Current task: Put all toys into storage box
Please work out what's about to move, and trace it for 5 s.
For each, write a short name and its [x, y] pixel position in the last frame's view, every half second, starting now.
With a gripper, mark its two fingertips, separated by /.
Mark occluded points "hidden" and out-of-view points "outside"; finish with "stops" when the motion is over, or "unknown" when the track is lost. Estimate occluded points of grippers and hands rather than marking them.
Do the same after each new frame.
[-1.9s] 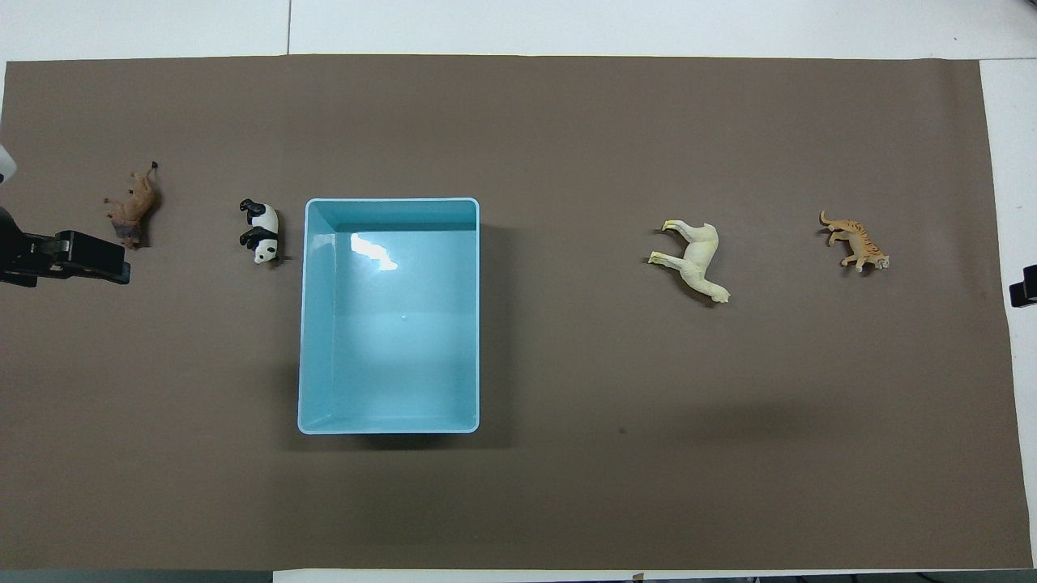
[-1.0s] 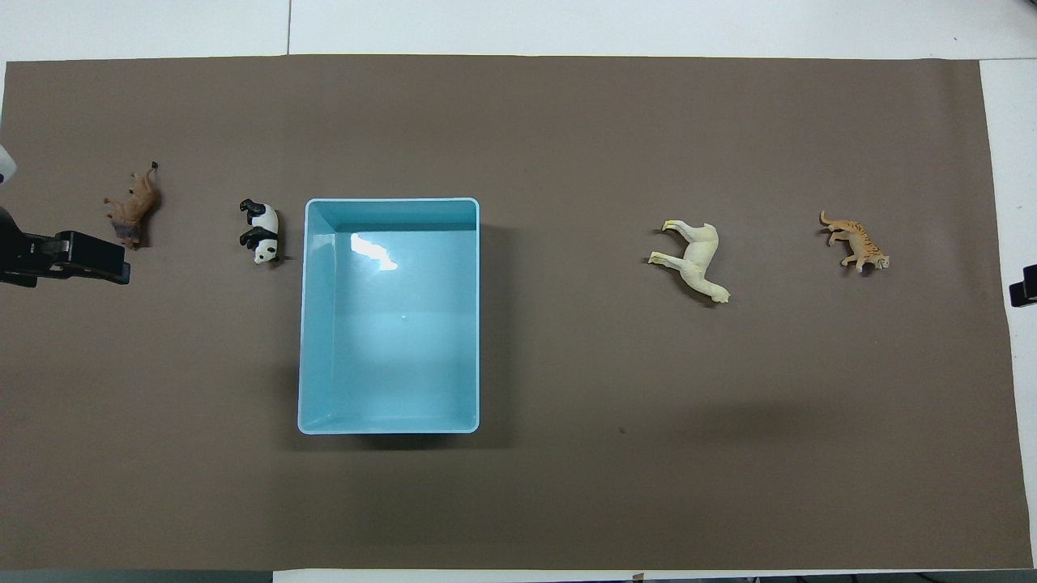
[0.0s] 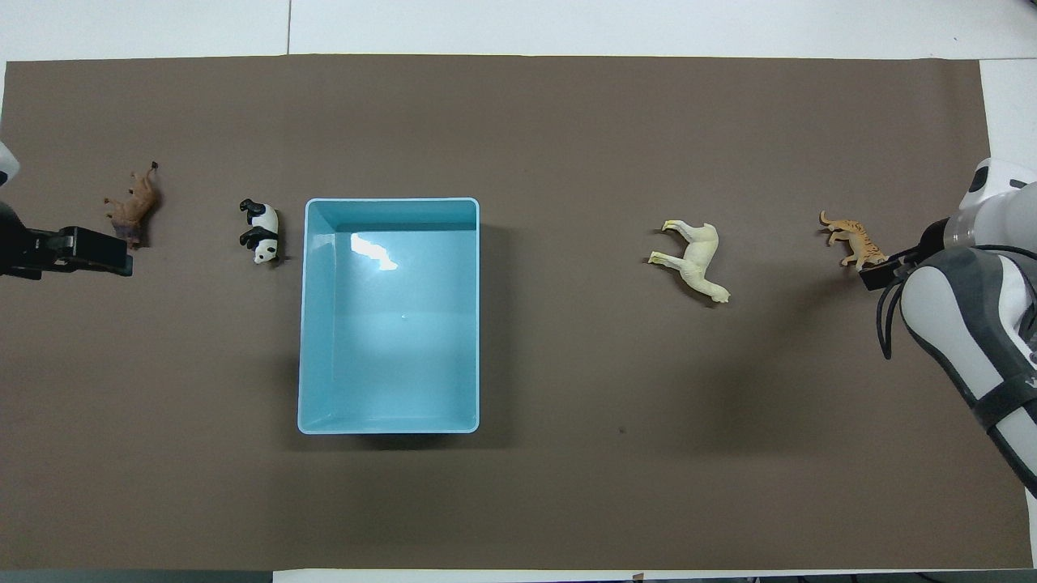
black and white toy panda: [259, 232] [259, 232] [259, 232] [259, 232] [255, 229] [237, 201] [348, 262] [445, 329] stops
orange toy tiger: [856, 243] [856, 243] [856, 243] [856, 241] [857, 237] [896, 223] [956, 221] [956, 219] [659, 240] hidden hidden
robot's left gripper: [122, 264]/[36, 268] [226, 235]/[159, 238] [272, 250]/[214, 256] [293, 251]/[238, 257] [274, 248]/[255, 250] [252, 220]/[230, 223] [365, 262]/[340, 268] [340, 254]/[269, 269] [122, 231]/[50, 225] [113, 233]/[49, 222] [131, 224]/[72, 213]
robot's right gripper: [920, 249]/[865, 274] [904, 245]/[855, 276] [896, 237]/[850, 271] [884, 239]/[841, 266] [876, 241]/[849, 260] [910, 226]/[881, 247] [997, 236]/[958, 258] [983, 237]/[941, 258] [689, 273]/[639, 283] [434, 306]/[392, 305] [431, 324]/[373, 319]

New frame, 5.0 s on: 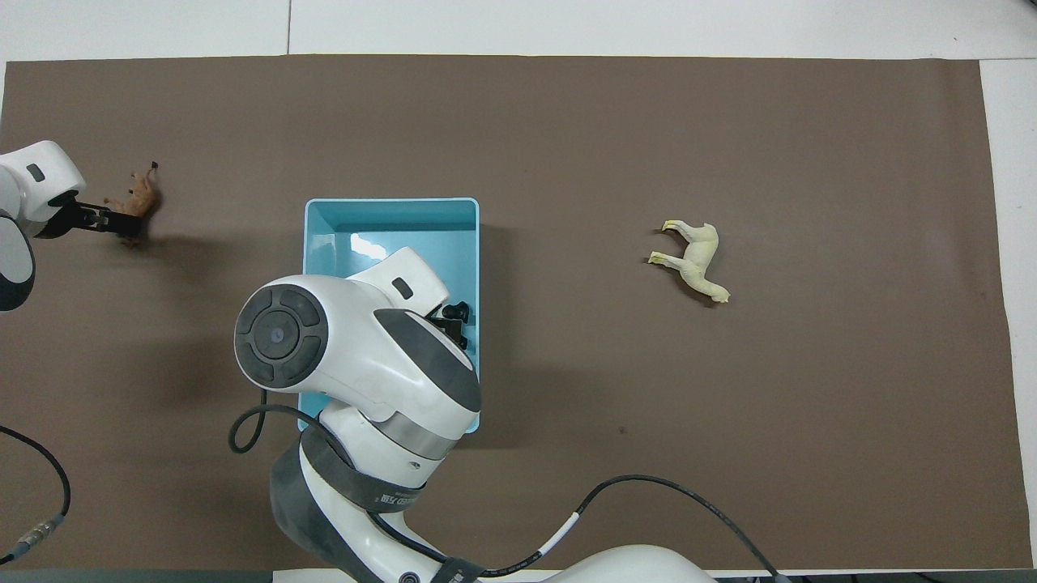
brown toy lion: [134, 207] [134, 207] [137, 207] [155, 198] [205, 170] [313, 221] [364, 290] [363, 305] stops
cream toy horse: [693, 261] [693, 261] hidden [693, 261] [693, 261] [693, 261] [690, 259] [656, 232] [476, 246] [386, 262] [390, 264]
robot's left gripper: [131, 223]/[72, 212] [139, 222]/[81, 212] [145, 228]/[101, 221] [145, 219]/[118, 218] [206, 184]/[176, 188] [321, 237]/[290, 244] [366, 295]/[327, 304] [302, 264]/[234, 275] [204, 242]/[126, 250] [187, 239]/[104, 246] [177, 243]/[94, 251]
robot's right gripper: [437, 325]/[376, 319] [624, 231]/[551, 214] [726, 226]/[664, 203] [737, 255]/[678, 235] [729, 258]/[674, 240] [731, 259]/[678, 242] [703, 251]/[679, 243] [700, 225]/[695, 224] [470, 222]/[465, 218] [393, 265]/[377, 252] [421, 276]/[374, 226]

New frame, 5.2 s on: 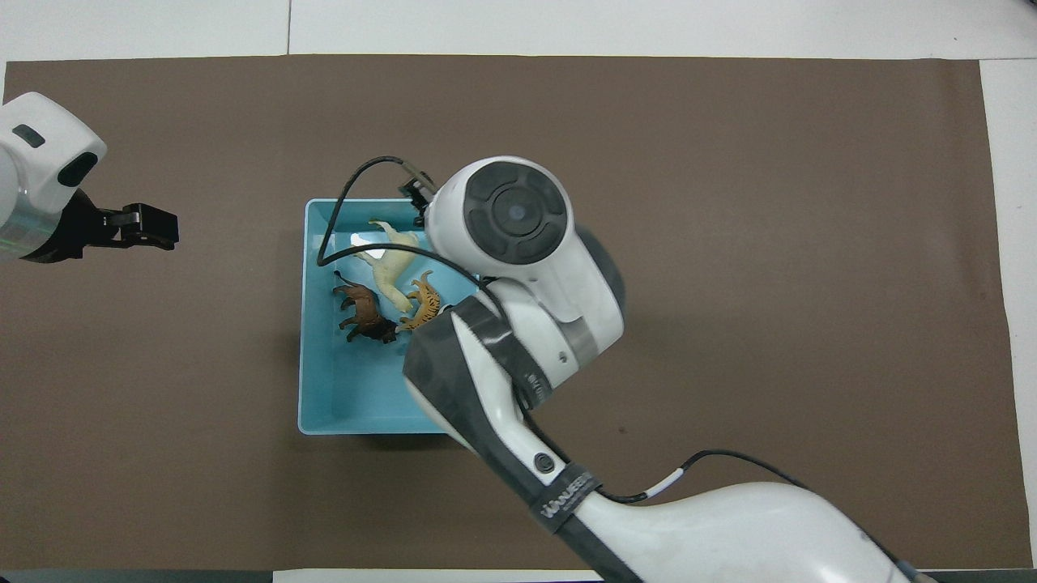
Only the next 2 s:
robot's left gripper: [165, 239]/[80, 248] [127, 264]/[34, 275] [128, 267]/[36, 275] [134, 269]/[42, 277] [149, 269]/[62, 278]
robot's right gripper: [465, 260]/[418, 208] [768, 197]/[699, 168] [1006, 198]/[924, 203] outside/[978, 276] outside/[1003, 286]

